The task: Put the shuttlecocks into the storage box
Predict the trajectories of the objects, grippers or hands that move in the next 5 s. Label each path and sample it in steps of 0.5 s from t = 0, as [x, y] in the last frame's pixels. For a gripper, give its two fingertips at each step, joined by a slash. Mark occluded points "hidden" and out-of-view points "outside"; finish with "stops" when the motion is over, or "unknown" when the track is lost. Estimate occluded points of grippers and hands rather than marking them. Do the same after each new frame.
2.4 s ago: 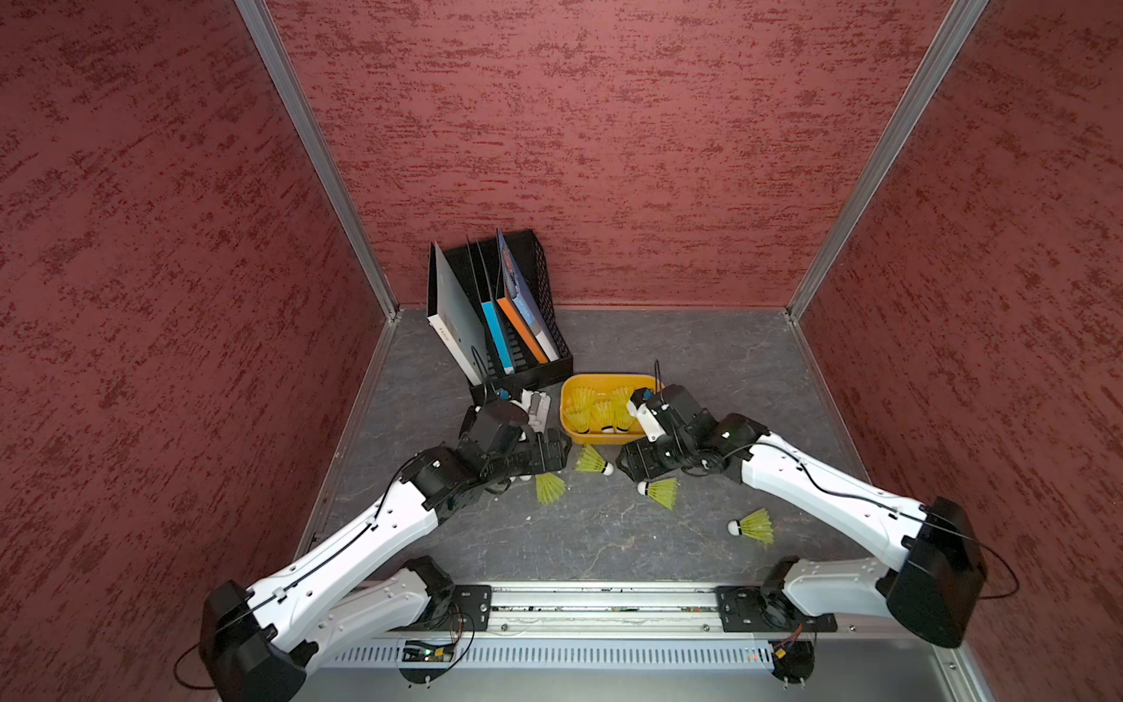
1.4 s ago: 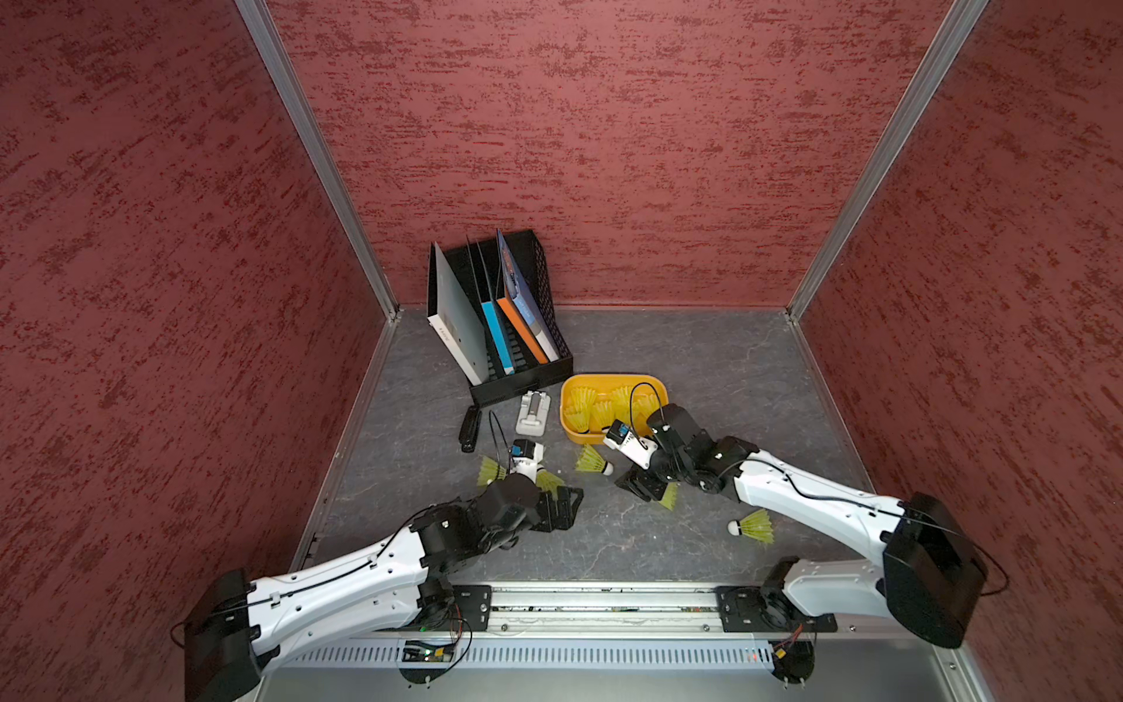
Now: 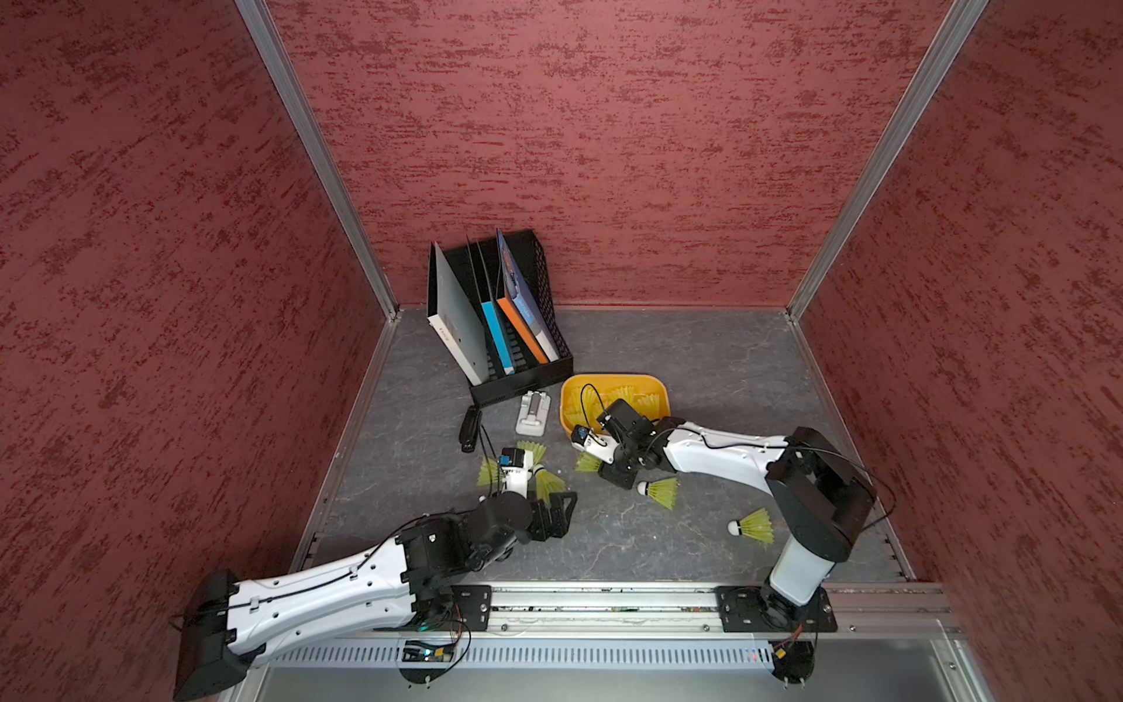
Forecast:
yellow shuttlecock: [593, 462] [592, 462] [588, 459] [595, 441] [626, 413] [644, 406] stops
robot's left gripper: [535, 495]/[576, 497] [534, 494]/[574, 497] [534, 495]/[574, 497] [543, 484]/[584, 488] [559, 444]/[599, 443] [581, 427]/[619, 429] [589, 417]/[629, 422] stops
robot's right gripper: [601, 477]/[608, 461] [601, 475]/[605, 464] [600, 474]/[604, 464] [598, 462]/[605, 453] [631, 425]/[642, 421] [647, 425]/[658, 425] [646, 428]/[657, 428] [647, 423]/[658, 424] [644, 423]/[656, 424] [643, 424]/[661, 425] [646, 414]/[670, 416]

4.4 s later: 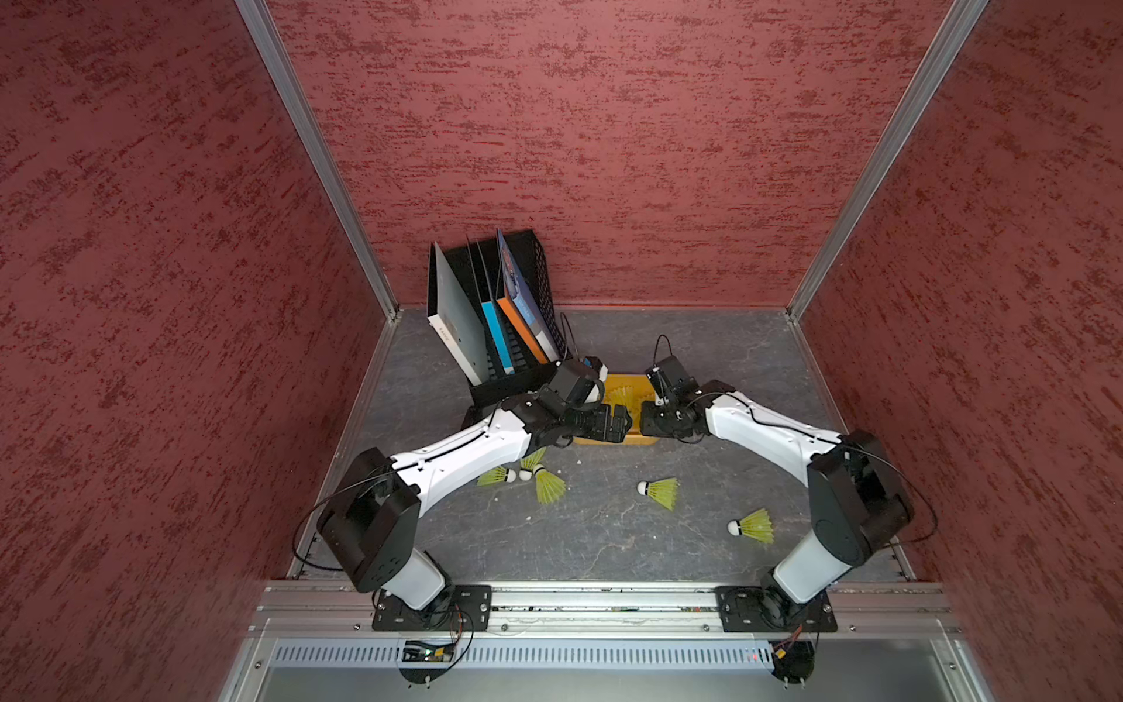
robot's left gripper: [591, 418]/[631, 424] [590, 419]/[630, 425] [577, 407]/[618, 410] [543, 417]/[583, 408] [544, 449]/[584, 448] [596, 466]/[624, 495] [629, 479]/[641, 519] [640, 475]/[647, 515] [645, 464]/[649, 499] [647, 476]/[648, 504] [646, 479]/[647, 503]
robot's right gripper: [642, 424]/[660, 426] [645, 416]/[666, 419] [655, 402]/[687, 405] [634, 423]/[680, 423] [625, 466]/[672, 459] [653, 492]/[701, 492] [677, 527]/[727, 536] [678, 526]/[724, 549] [678, 506]/[718, 538] stops

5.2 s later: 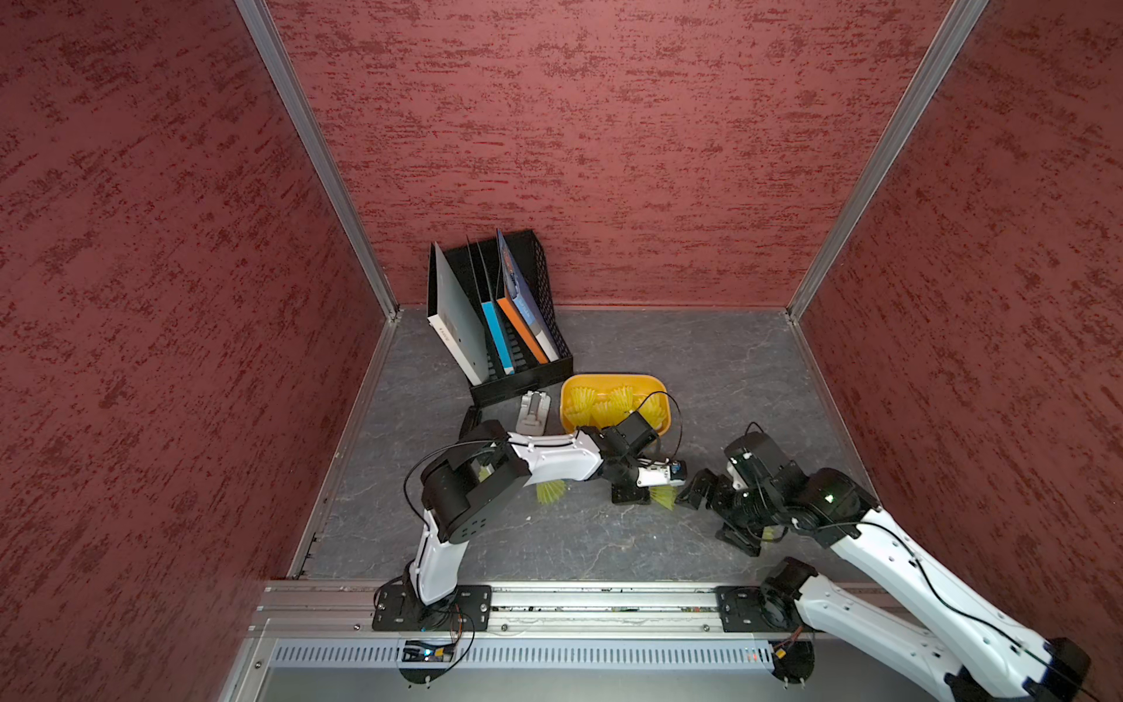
yellow shuttlecock: [660, 493] [660, 493] [662, 476] [644, 418] [596, 383] [582, 385] [577, 391] [577, 399] [578, 406] stops
robot's left gripper: [646, 483]/[647, 503] [647, 487]/[647, 499] [651, 480]/[653, 492] [629, 420]/[637, 428] [588, 401]/[599, 402] [575, 404]/[586, 402] [572, 402]/[582, 400] [571, 408]/[582, 406] [568, 406]/[587, 401] [556, 397]/[590, 389] [541, 406]/[574, 395]
robot's right gripper: [677, 502]/[716, 535] [677, 502]/[716, 535] [677, 469]/[716, 496] [667, 422]/[706, 439] [627, 402]/[664, 417] [618, 398]/[655, 413] [606, 392]/[642, 408] [606, 393]/[641, 409] [605, 394]/[641, 411] [608, 395]/[645, 409] [615, 405]/[655, 412]

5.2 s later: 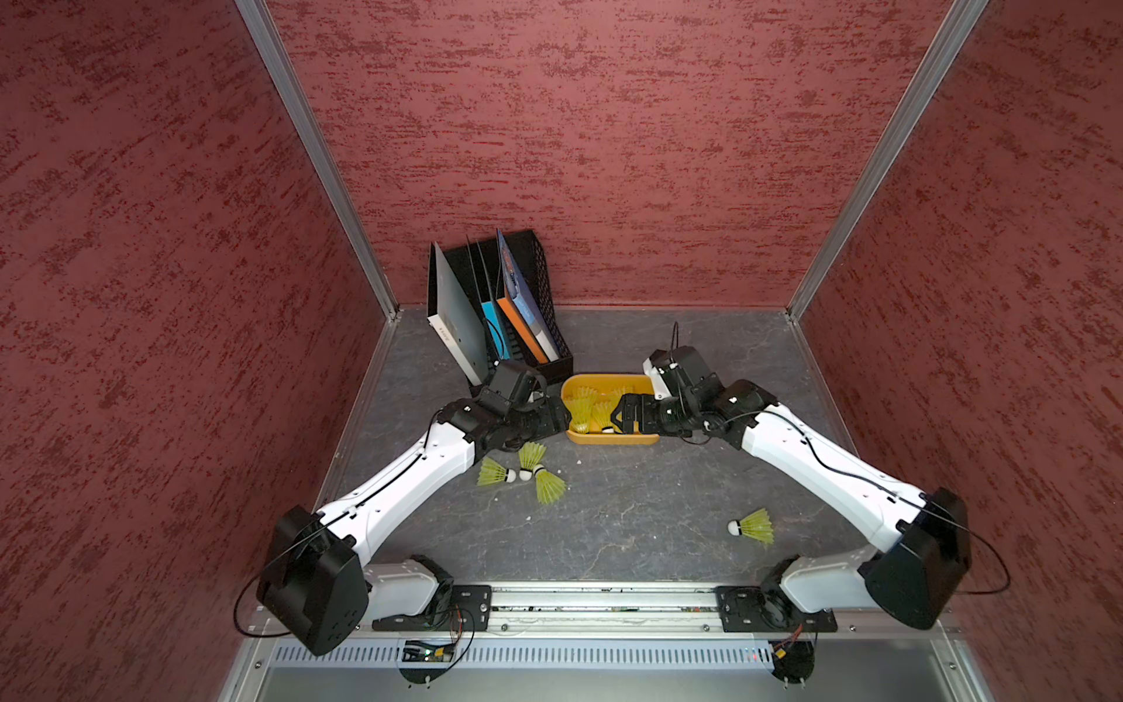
robot's left gripper: [536, 429]/[569, 417] [522, 470]/[554, 454] [517, 486]/[551, 471] [512, 490]/[547, 472] [495, 511]/[521, 486] [512, 490]/[539, 475] [517, 480]/[535, 477] stops
robot's right gripper: [612, 418]/[653, 422] [603, 448]/[645, 443] [594, 462]/[636, 454] [588, 490]/[627, 479] [574, 493]/[613, 481] [567, 487]/[608, 477] [574, 485]/[614, 478] stops

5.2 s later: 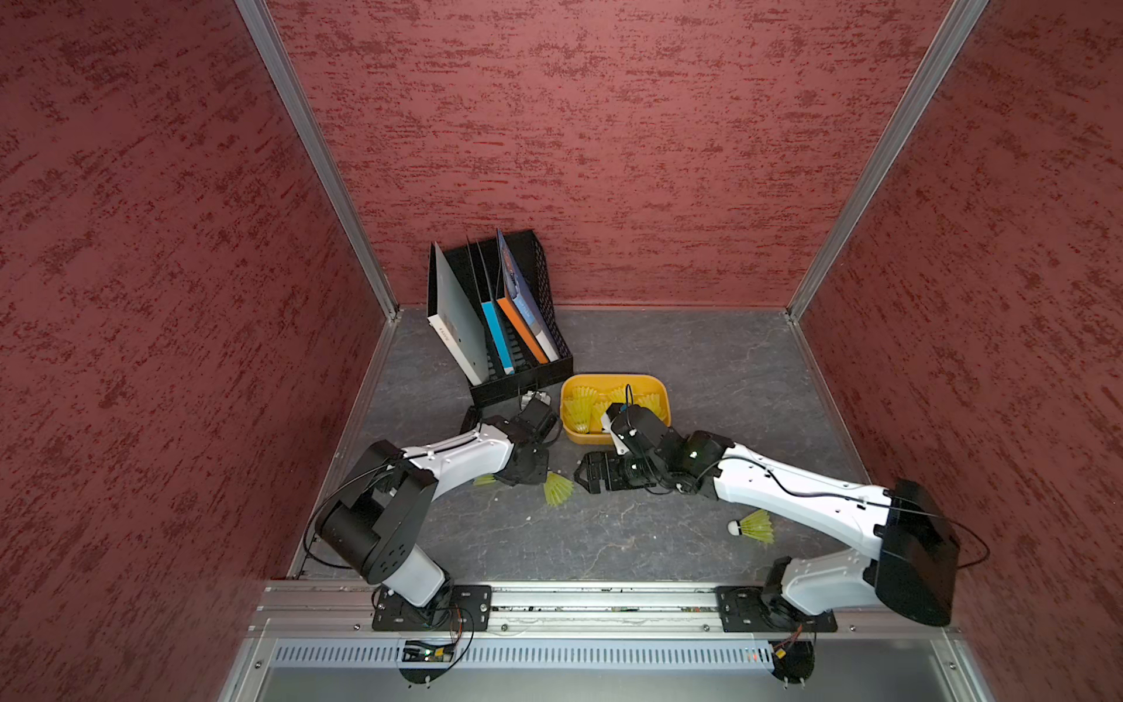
yellow shuttlecock: hidden hidden [568, 402] [585, 392] [607, 387] [625, 389] hidden [625, 409] [625, 411] [625, 411] hidden
robot's left gripper: [523, 474]/[534, 475] [531, 461]/[542, 461] [550, 439]/[562, 439] [578, 422]/[590, 421] [614, 405]/[626, 404] [626, 404]/[637, 404] [627, 398]/[638, 397] [619, 406]/[635, 406] [612, 400]/[638, 400] [609, 387]/[640, 390] [643, 421]/[667, 434]
robot's right gripper: [576, 477]/[615, 474] [595, 455]/[634, 456] [616, 435]/[656, 440] [631, 430]/[672, 437] [650, 421]/[692, 433] [660, 403]/[699, 419] [655, 397]/[692, 414] [654, 397]/[691, 414] [655, 397]/[691, 414] [674, 394]/[714, 414] [706, 430]/[750, 457]

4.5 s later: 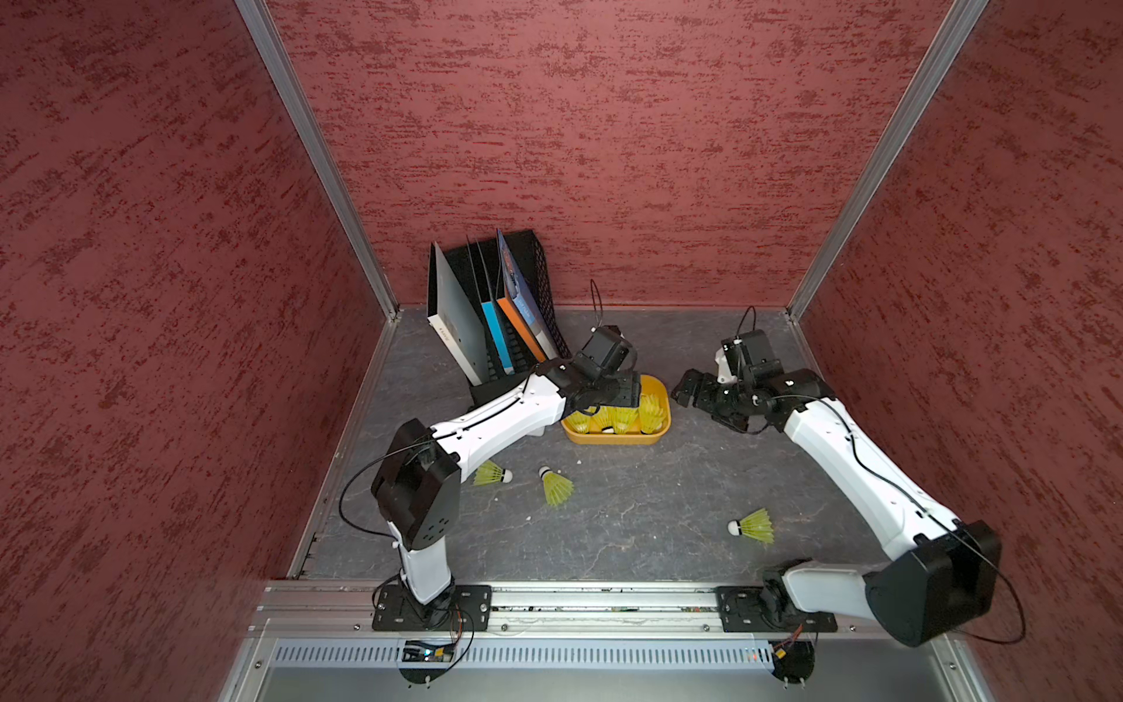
yellow shuttlecock: [753, 525] [753, 525] [753, 525] [753, 525] [753, 525] [753, 525] [753, 523] [740, 517] [725, 475] [693, 418] [673, 381]
robot's left gripper: [609, 387]/[640, 390] [643, 421]/[667, 434] [690, 481]/[705, 507] [709, 518]/[721, 546] [727, 517]/[739, 547] [735, 518]/[742, 544] [739, 522]/[742, 535] [724, 520]/[729, 532] [714, 485]/[721, 496] [680, 428]/[689, 434] [662, 396]/[672, 399]
robot's right gripper: [674, 394]/[714, 414] [706, 430]/[750, 457] [733, 457]/[778, 495] [756, 474]/[799, 521] [759, 464]/[798, 515] [761, 461]/[797, 514] [758, 464]/[794, 517] [753, 442]/[789, 493] [745, 384]/[777, 430] [715, 362]/[747, 402] [715, 355]/[745, 393]

